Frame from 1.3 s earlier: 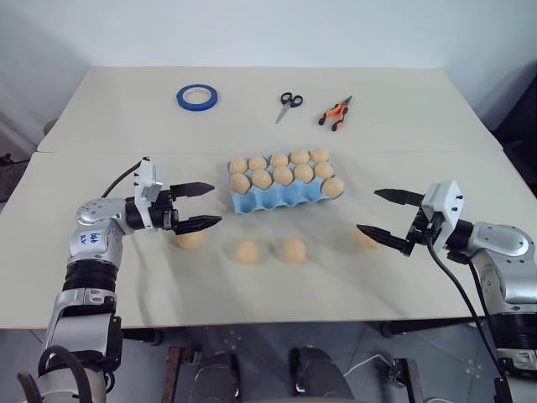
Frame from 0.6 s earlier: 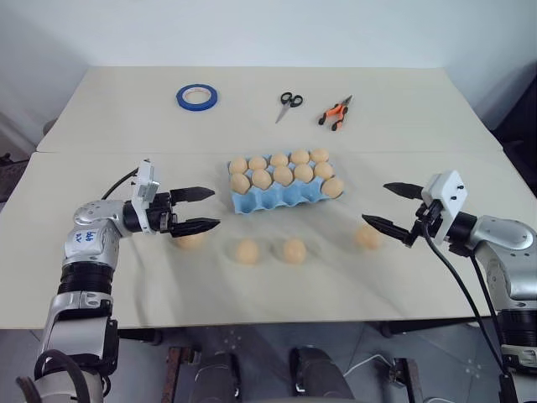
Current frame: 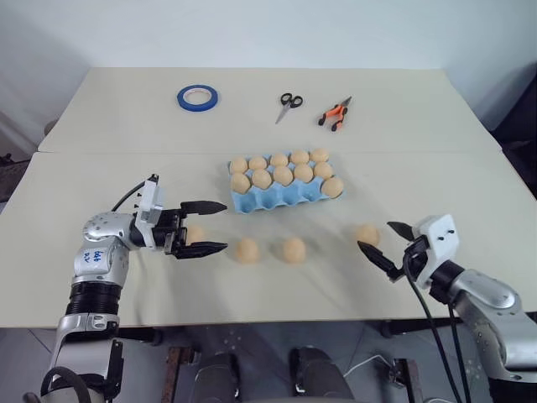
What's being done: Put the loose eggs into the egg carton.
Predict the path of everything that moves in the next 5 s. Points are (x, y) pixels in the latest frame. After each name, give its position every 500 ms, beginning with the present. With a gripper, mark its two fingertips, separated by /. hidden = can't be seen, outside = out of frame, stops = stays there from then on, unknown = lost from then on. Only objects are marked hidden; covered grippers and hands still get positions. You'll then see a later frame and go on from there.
brown egg: (367, 237) (354, 215) (342, 194) (326, 180) (321, 183) (316, 186) (313, 187) stops
brown egg: (294, 250) (294, 250) (295, 251) (295, 251) (296, 251) (296, 251) (295, 249) (294, 248) (294, 247) (291, 204) (287, 178)
left gripper: (227, 207)/(228, 245) (228, 206)/(230, 244) (229, 204)/(231, 243) (230, 201)/(232, 241) (226, 198)/(230, 237) (223, 195)/(227, 234) (219, 196)/(223, 236) (215, 198)/(219, 237) (211, 200)/(217, 239) (210, 199)/(216, 238) (207, 197)/(216, 236)
right gripper: (387, 222)/(357, 241) (370, 204)/(343, 221) (353, 186)/(330, 201) (332, 172)/(313, 186) (334, 187)/(315, 209) (335, 202)/(316, 232) (339, 232)/(324, 268) (315, 235)/(300, 269) (297, 233)/(285, 261) (296, 194)/(282, 215) (295, 166)/(277, 187)

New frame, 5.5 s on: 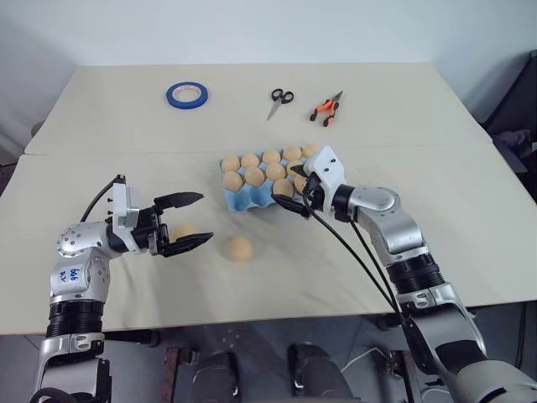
brown egg: (185, 237) (185, 237) (185, 237) (188, 237) (188, 239) (186, 239) (185, 231) (219, 211) (261, 189) (264, 195) (265, 196)
left gripper: (204, 196)/(214, 233) (168, 207)/(190, 237) (133, 218)/(166, 240) (130, 237)/(166, 255) (148, 235)/(182, 252) (173, 226)/(199, 241) (178, 224)/(199, 233) (212, 205)/(230, 216) (254, 181)/(271, 197) (248, 170)/(267, 195) (209, 177)/(233, 203)
right gripper: (289, 168)/(271, 196) (318, 182)/(303, 214) (347, 195)/(335, 233) (354, 197)/(343, 234) (353, 195)/(341, 231) (353, 196)/(339, 232) (354, 197)/(340, 233) (357, 200)/(342, 235) (361, 203)/(344, 238) stops

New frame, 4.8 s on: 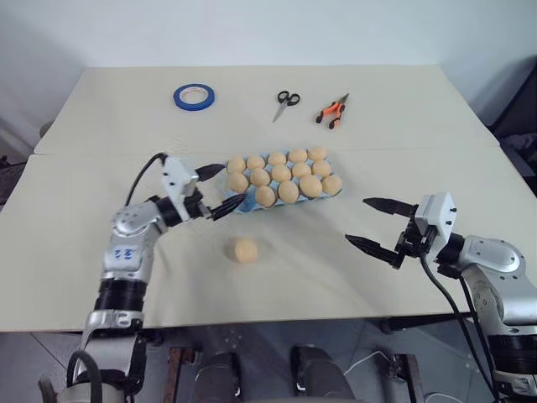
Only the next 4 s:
brown egg: (246, 250) (246, 250) (246, 250) (246, 250) (246, 250) (246, 232) (244, 201) (246, 195) (245, 199)
left gripper: (226, 166)/(248, 194) (185, 194)/(211, 217) (144, 221)/(175, 240) (216, 230)/(239, 258) (246, 233)/(264, 256) (249, 219)/(265, 236) (245, 189)/(262, 204) (244, 175)/(265, 194) (218, 188)/(239, 211)

